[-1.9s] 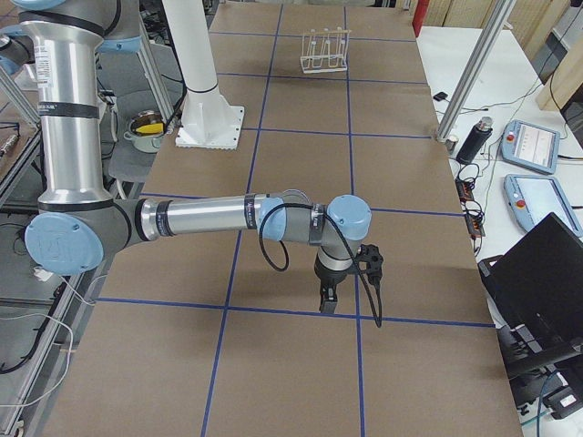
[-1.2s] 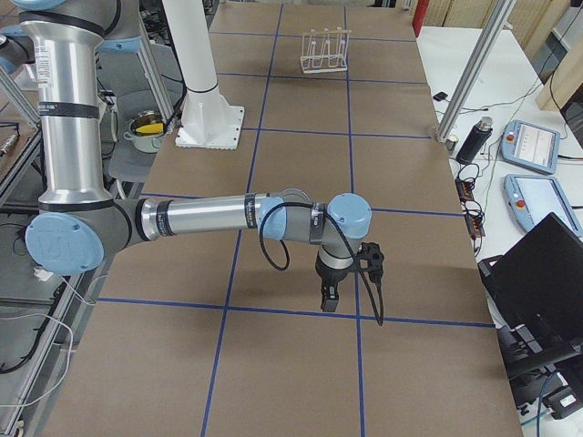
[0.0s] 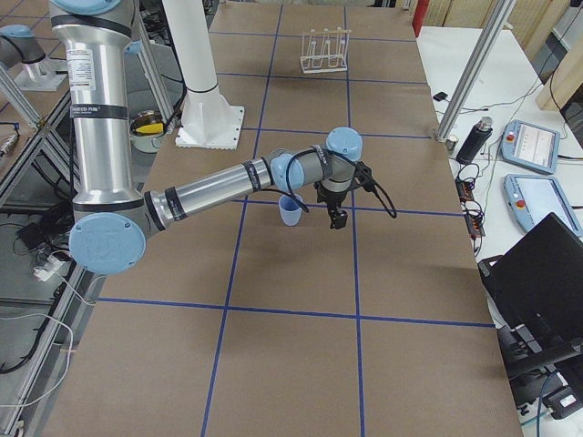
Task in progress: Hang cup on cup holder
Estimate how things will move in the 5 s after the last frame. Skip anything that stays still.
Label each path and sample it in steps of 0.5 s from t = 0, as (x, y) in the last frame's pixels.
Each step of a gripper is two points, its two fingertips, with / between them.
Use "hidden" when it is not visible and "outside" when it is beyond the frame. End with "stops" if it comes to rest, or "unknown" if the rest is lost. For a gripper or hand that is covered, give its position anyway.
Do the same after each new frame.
light blue cup: (291, 210) (291, 210) (291, 210) (291, 210) (291, 210) hidden hidden hidden hidden (302, 45) (294, 28)
robot's left gripper: outside outside outside outside outside outside outside outside outside (325, 2)/outside (316, 4)/outside
robot's right gripper: (320, 202)/(332, 226) (306, 189)/(318, 211) (296, 191)/(306, 213) (291, 197)/(301, 219) (289, 200)/(298, 221) (293, 208)/(294, 211) (303, 186)/(304, 187) (321, 126)/(321, 128) (315, 85)/(315, 86) (302, 59)/(302, 61) (296, 37)/(296, 39)

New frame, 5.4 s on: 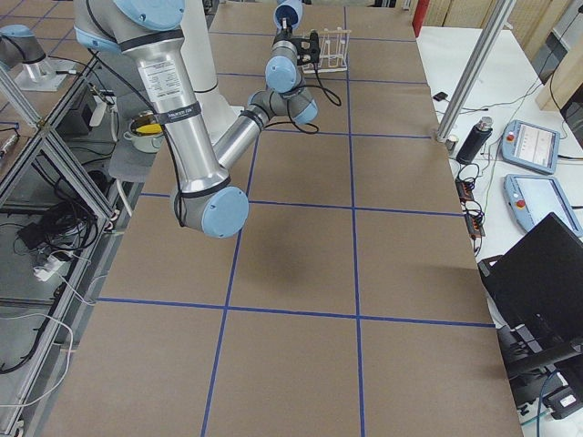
light blue cup: (288, 14) (282, 14) (277, 14) (272, 14) stops
robot's left gripper: (306, 5)/outside (294, 10)/outside (285, 17)/outside (277, 21)/outside (269, 24)/outside (267, 24)/outside stops
robot's right gripper: (289, 27)/(289, 29) (281, 25)/(281, 26) (274, 25)/(274, 27) (274, 26)/(274, 28) (274, 27)/(274, 28) (273, 27)/(274, 29) (273, 27)/(273, 29) (272, 28)/(272, 29) (271, 27)/(271, 29) (271, 26)/(272, 28) (272, 17)/(274, 40)

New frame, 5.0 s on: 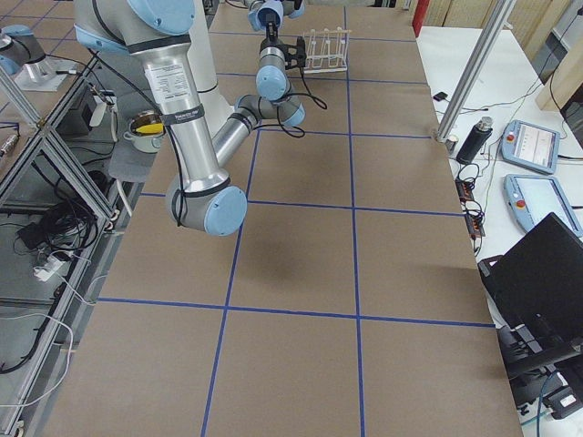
light blue cup: (270, 14) (286, 14) (303, 14) (324, 12) (343, 10) (351, 14) (359, 18) (360, 23) (356, 28) (353, 30) (351, 29)
robot's left gripper: (266, 21)/(271, 1) (270, 19)/outside (297, 17)/outside (323, 16)/(325, 5) (337, 7)/(339, 2) (346, 8)/(347, 10) (357, 8)/(357, 15) (356, 19)/(355, 27) (353, 23)/(352, 31) (351, 21)/(350, 29) (349, 21)/(347, 29)
robot's right gripper: (272, 18)/(274, 39) (279, 18)/(281, 45) (322, 48)/(325, 75) (381, 112)/(385, 139) (391, 165)/(398, 189) (374, 191)/(380, 214) (363, 199)/(368, 222) (360, 200)/(364, 222) stops

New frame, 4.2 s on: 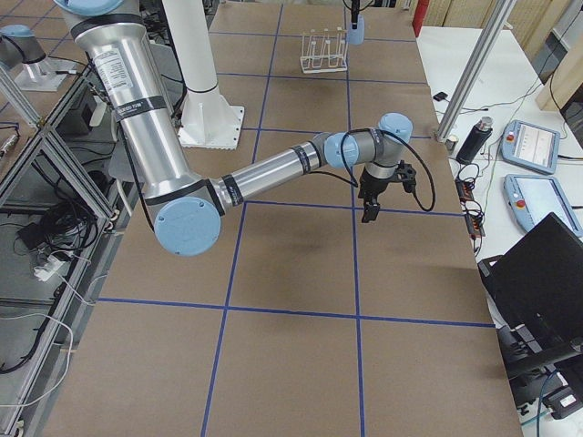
light blue cup: (355, 30) (353, 30) (350, 29) (348, 32) (346, 37) (343, 45) (342, 53) stops
robot's left gripper: (353, 23)/(352, 31) (350, 21)/(349, 29) (348, 21)/(347, 29) (346, 23)/(345, 31) (344, 29)/(342, 37) (343, 32)/(342, 40) (344, 28)/(342, 38) (347, 12)/(343, 23) outside outside outside
robot's right gripper: (360, 198)/(364, 221) (360, 197)/(364, 220) (360, 196)/(364, 218) (360, 195)/(363, 218) (360, 196)/(363, 218) (359, 196)/(363, 219) (356, 199)/(359, 222) (354, 209)/(358, 233) (356, 225)/(359, 251) (352, 254)/(351, 282) (341, 269)/(338, 300)

